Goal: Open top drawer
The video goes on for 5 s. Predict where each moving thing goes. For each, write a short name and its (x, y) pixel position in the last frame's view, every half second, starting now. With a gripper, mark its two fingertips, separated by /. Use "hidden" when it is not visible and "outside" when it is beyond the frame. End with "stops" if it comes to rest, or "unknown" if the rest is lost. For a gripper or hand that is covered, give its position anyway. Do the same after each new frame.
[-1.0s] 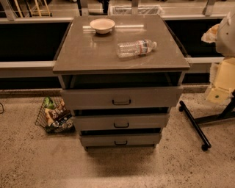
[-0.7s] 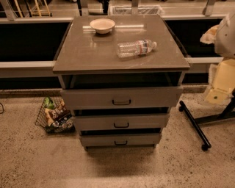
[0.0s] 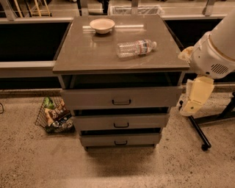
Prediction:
gray drawer with black handle: (122, 90) (122, 90) (122, 90) (122, 90) (122, 90) (122, 90) (122, 90) (122, 90) (122, 90) (122, 93) (122, 98)
robot gripper with yellow fingers: (178, 57)/(182, 114) (173, 64)/(180, 118) (162, 82)/(173, 127) (154, 92)/(166, 133) (152, 90)/(163, 130) (149, 84)/(159, 124) (144, 81)/(153, 119) (140, 81)/(148, 117) (137, 85)/(142, 112) (137, 91)/(139, 108) (137, 98)/(140, 111)

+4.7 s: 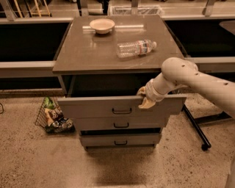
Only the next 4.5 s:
gray drawer with black handle: (122, 95) (122, 99) (122, 101) (122, 102) (122, 102) (122, 102) (122, 102) (123, 102) (123, 104) (123, 106)
robot gripper with yellow fingers: (137, 95)/(139, 107) (138, 100)/(140, 112) (137, 104)/(140, 116) (137, 105)/(140, 116) (137, 105)/(140, 117) (136, 101)/(142, 130) (136, 101)/(143, 142) (135, 103)/(140, 142) (135, 106)/(141, 144) (135, 109)/(142, 147)

